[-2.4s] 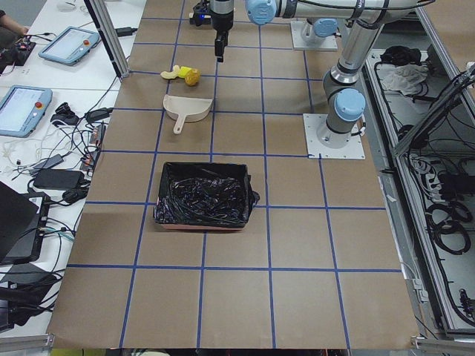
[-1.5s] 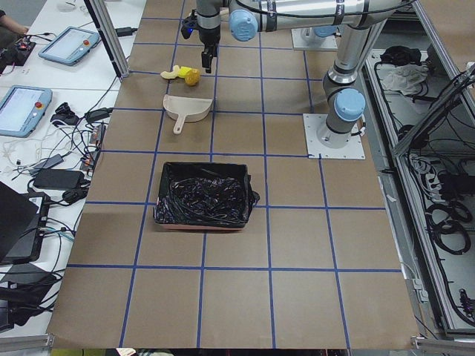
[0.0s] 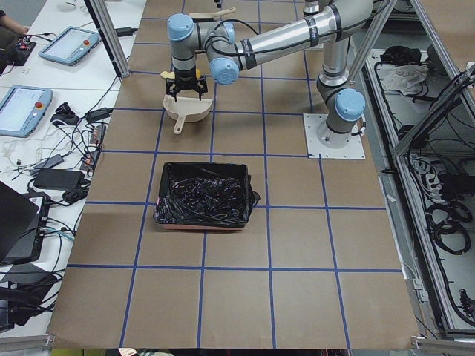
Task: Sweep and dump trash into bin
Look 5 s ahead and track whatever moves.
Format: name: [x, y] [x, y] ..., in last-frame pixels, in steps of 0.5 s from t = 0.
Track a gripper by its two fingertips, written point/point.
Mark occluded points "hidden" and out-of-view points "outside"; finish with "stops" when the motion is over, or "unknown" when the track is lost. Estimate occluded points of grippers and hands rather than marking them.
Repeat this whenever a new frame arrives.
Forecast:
hand brush with black bristles: [208, 16] [207, 16] [207, 16] [207, 17] [206, 16] [203, 14] [195, 20] [185, 28] [180, 32] [179, 38] [181, 45]
robot's left gripper: [176, 101]/[198, 100] [167, 102]/[188, 104] [167, 105]/[188, 106] [169, 113]/[189, 112] [168, 120]/[188, 119] [171, 122]/[190, 120] [172, 123]/[190, 121] [175, 124]/[189, 122] [182, 124]/[186, 124] stops
robot's right gripper: [220, 12]/[220, 4] [226, 19]/[225, 10] [228, 20]/[227, 12] [230, 19]/[229, 15] [229, 17]/[229, 15] [225, 16]/[225, 13] [219, 22]/[218, 18] [210, 25]/[209, 22] [204, 31]/[203, 27] [201, 38]/[200, 34] [203, 44]/[201, 41]

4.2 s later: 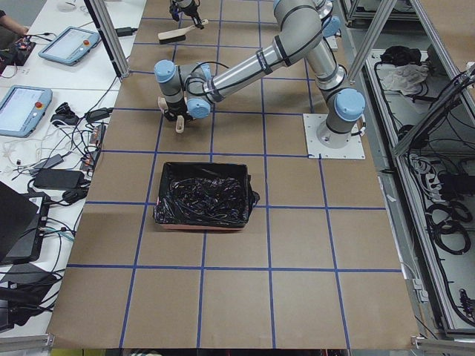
hand brush with black bristles: [178, 33] [180, 40] [182, 47] [184, 53] [187, 56] [190, 61] [194, 66] [197, 70] [198, 72] hidden hidden
robot's right gripper: [202, 32]/[201, 29] [201, 40]/[200, 36] [204, 46]/[202, 42] [208, 51]/[207, 47] [211, 55]/[210, 51] [214, 60]/[213, 56] [217, 66]/[216, 62] [218, 69]/[218, 65] [219, 72]/[219, 68] [222, 76]/[222, 72] [223, 81]/[223, 77]

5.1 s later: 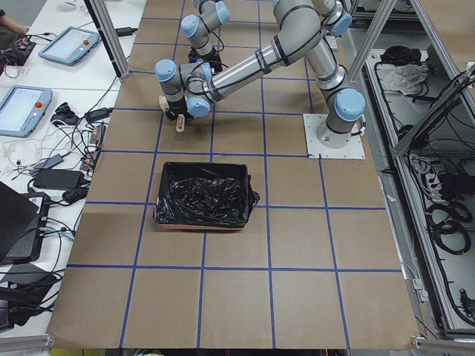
hand brush with black bristles: hidden hidden hidden hidden hidden [206, 95] [209, 96] [208, 92] [202, 78] hidden hidden
robot's right gripper: [223, 82]/[224, 78] [223, 87]/[223, 83] [223, 90]/[224, 86] [225, 93]/[225, 89] [227, 97]/[227, 93] [230, 102]/[231, 98] [230, 104]/[231, 100] [227, 98]/[228, 95] [224, 85]/[224, 82] [214, 74]/[214, 70] [213, 79]/[213, 76]

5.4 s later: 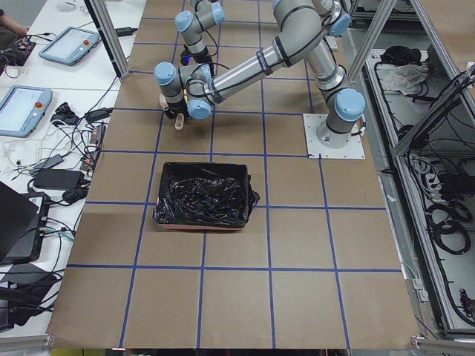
beige dustpan: [183, 107] [183, 107] [183, 107] [183, 107] [182, 107] [182, 107] [181, 107] [181, 109] [180, 111] [197, 138] [217, 169]
hand brush with black bristles: hidden hidden hidden [204, 90] [201, 70] [198, 50] [196, 32] [199, 23] [203, 15] stops
orange-brown toy potato: hidden hidden hidden hidden hidden hidden hidden hidden [198, 102] [216, 128] [238, 159]
pale curved bread piece: hidden hidden hidden hidden hidden hidden hidden hidden [170, 109] [186, 136] [206, 169]
robot's left gripper: [183, 121]/[185, 120] [183, 121]/[185, 121] [184, 121]/[185, 121] [183, 121]/[185, 121] [184, 121]/[185, 121] [184, 120]/[185, 119] [184, 120]/[185, 120] [184, 117]/[186, 117] [188, 124]/[190, 124] [203, 153]/[206, 152] [225, 188]/[228, 188]
robot's right gripper: [214, 85]/[215, 82] [218, 95]/[219, 92] [223, 103]/[224, 99] [224, 103]/[225, 100] [219, 88]/[220, 84] [218, 58]/[219, 55] [221, 35]/[222, 32] [227, 17]/[228, 15] [227, 13]/[227, 10] [228, 16]/[228, 13] [228, 17]/[228, 14]

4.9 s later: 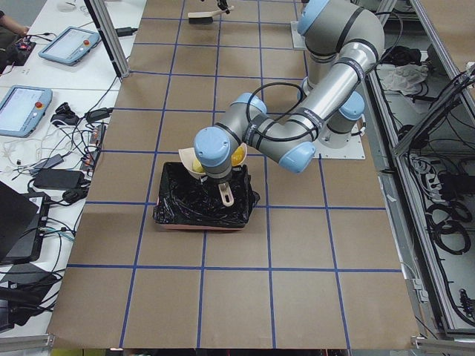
beige dustpan: [215, 165] [224, 180] [233, 196] [238, 203] [239, 202] [238, 201] [238, 203] [237, 204] [235, 205] [232, 203] [227, 190]
orange-brown toy potato: [235, 155] [243, 170] [251, 184] [254, 190] [250, 187] [243, 182] [237, 183] stops
pale curved bread piece: [203, 165] [212, 181] [221, 197] [225, 204] [224, 203] [220, 202] [221, 205] [219, 204] [216, 202] [212, 197] [212, 199]
robot's left gripper: [220, 179]/[222, 178] [236, 205]/[238, 205] [244, 219]/[246, 218] [250, 223]/[252, 222] [245, 220]/[247, 219] [245, 221]/[247, 220] [246, 224]/[248, 223] [244, 222]/[247, 221] [241, 225]/[244, 224] [238, 222]/[241, 221] [234, 211]/[237, 210]
robot's right gripper: [228, 17]/[229, 14] [228, 17]/[228, 14] [228, 17]/[228, 14] [228, 18]/[228, 15] [227, 18]/[227, 15] [227, 19]/[227, 15] [224, 19]/[225, 12] [218, 8]/outside outside outside outside

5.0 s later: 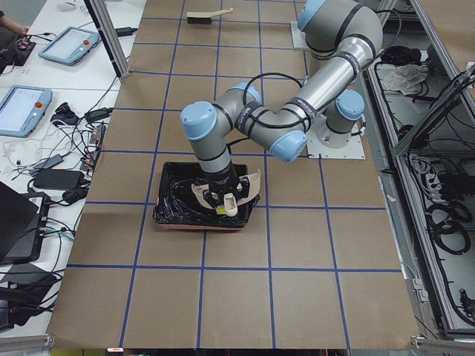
beige dustpan: [227, 191] [208, 149] [190, 109] [183, 99] [183, 101] [183, 104] [183, 106] [183, 109] stops
robot's left gripper: [234, 211]/[237, 210] [214, 177]/[217, 176] [188, 128]/[191, 128] [179, 112]/[181, 112] [180, 115]/[182, 115] [179, 118]/[180, 118] [178, 121]/[180, 121] [180, 121]/[181, 121] [174, 121]/[187, 120] [167, 112]/[187, 111] [172, 97]/[190, 88]

